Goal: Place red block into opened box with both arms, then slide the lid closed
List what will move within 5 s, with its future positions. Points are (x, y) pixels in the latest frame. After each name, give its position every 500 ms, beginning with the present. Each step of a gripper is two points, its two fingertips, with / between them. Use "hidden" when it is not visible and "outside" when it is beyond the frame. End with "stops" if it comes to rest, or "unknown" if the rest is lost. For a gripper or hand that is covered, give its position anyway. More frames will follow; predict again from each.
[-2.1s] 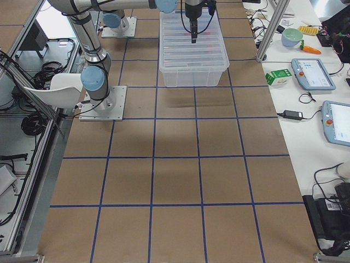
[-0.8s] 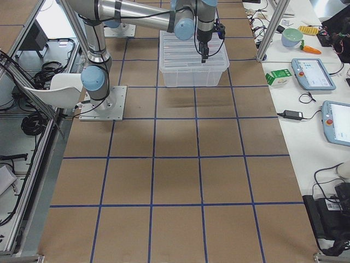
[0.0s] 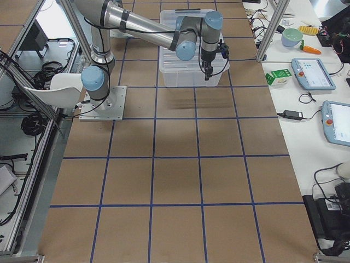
clear plastic box lid: (193, 38) (193, 40) (193, 43) (193, 49) (193, 53) (194, 58) stops
robot's left gripper: outside outside outside outside outside outside outside outside (193, 1)/(196, 3) (195, 12)/(197, 12) (193, 19)/(196, 18)
robot's right gripper: (204, 68)/(207, 80) (203, 70)/(207, 81) (204, 74)/(208, 86) (205, 82)/(209, 94) (205, 88)/(208, 101) (205, 93)/(207, 106) (205, 93)/(207, 106) (205, 93)/(207, 106) (204, 94)/(207, 107) (205, 94)/(207, 107) (206, 90)/(208, 103)

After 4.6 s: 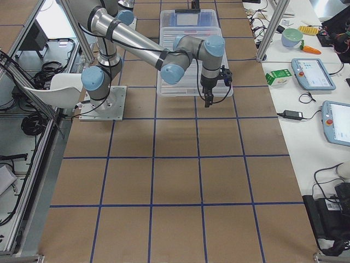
robot's left gripper: (195, 14)/(197, 14) (193, 19)/(196, 18) (193, 19)/(195, 18) (194, 20)/(195, 20) (194, 19)/(194, 19) (194, 16)/(194, 16) outside outside (205, 5)/(205, 5) (206, 12)/(206, 14) outside/(206, 3)
robot's right gripper: (205, 94)/(207, 107) (205, 87)/(208, 100) (199, 67)/(201, 80) (198, 46)/(199, 59) (197, 32)/(198, 43) (198, 31)/(199, 42) (198, 30)/(199, 42) (198, 31)/(199, 42) (199, 33)/(200, 44) (201, 44)/(203, 55) (197, 74)/(201, 88)

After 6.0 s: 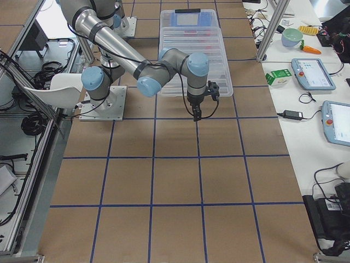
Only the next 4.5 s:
clear plastic box lid: (194, 59) (194, 59) (194, 57) (193, 51) (193, 44) (193, 39) stops
robot's right gripper: (193, 106)/(196, 120) (193, 104)/(197, 118) (196, 96)/(199, 110) (198, 88)/(200, 101) (199, 77)/(200, 89) (199, 71)/(200, 84) (203, 68)/(205, 81) (201, 48)/(203, 60) (196, 32)/(197, 43) (197, 30)/(199, 41)

